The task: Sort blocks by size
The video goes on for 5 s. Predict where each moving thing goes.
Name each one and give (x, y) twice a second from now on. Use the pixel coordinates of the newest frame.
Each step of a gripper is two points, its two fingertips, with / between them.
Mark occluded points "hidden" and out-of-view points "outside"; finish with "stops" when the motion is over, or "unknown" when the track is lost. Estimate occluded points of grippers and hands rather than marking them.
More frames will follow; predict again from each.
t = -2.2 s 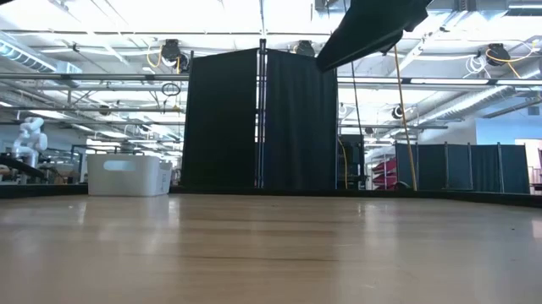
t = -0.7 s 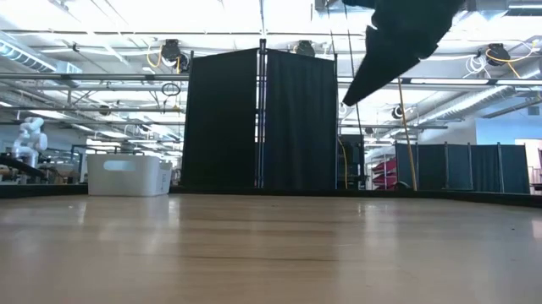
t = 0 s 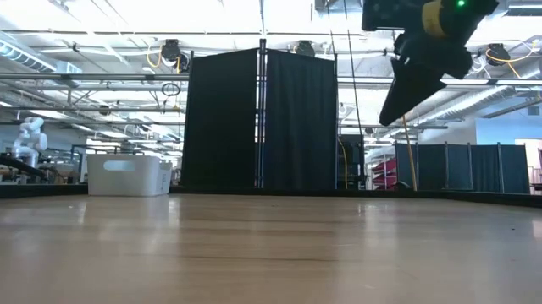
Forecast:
robot's left gripper: outside (50, 14)/outside (154, 9)/(149, 3) (211, 7)/(210, 4) (240, 35)/(240, 35) (235, 56)/(235, 56) (198, 50)/(198, 50) (176, 53)/(176, 53) (157, 39)/(157, 39) (145, 46)/(145, 46) (138, 48)/(138, 48)
robot's right gripper: (383, 123)/(384, 119) (389, 90)/(388, 87) outside (444, 18)/(444, 19) (430, 33)/(430, 33) (398, 46)/(398, 46) (387, 44)/(387, 44) (378, 51)/(378, 51) (408, 45)/(408, 45) (423, 53)/(423, 53) (426, 56)/(426, 56)

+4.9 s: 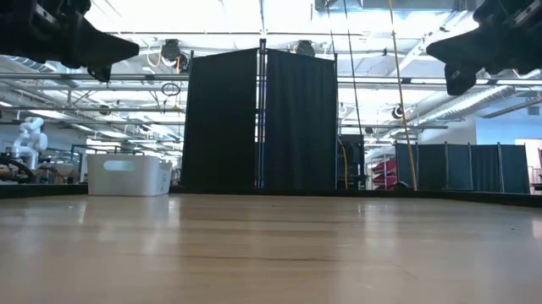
robot's left gripper: (139, 50)/(139, 50) (142, 59)/(142, 59) (141, 75)/(141, 75) (136, 76)/(136, 76) (135, 79)/(135, 79) (134, 77)/(134, 77) stops
robot's right gripper: (428, 50)/(428, 50) (426, 56)/(426, 56) (426, 60)/(426, 60) (425, 59)/(425, 59) (423, 67)/(423, 67) (423, 71)/(423, 71) (425, 78)/(425, 78) stops

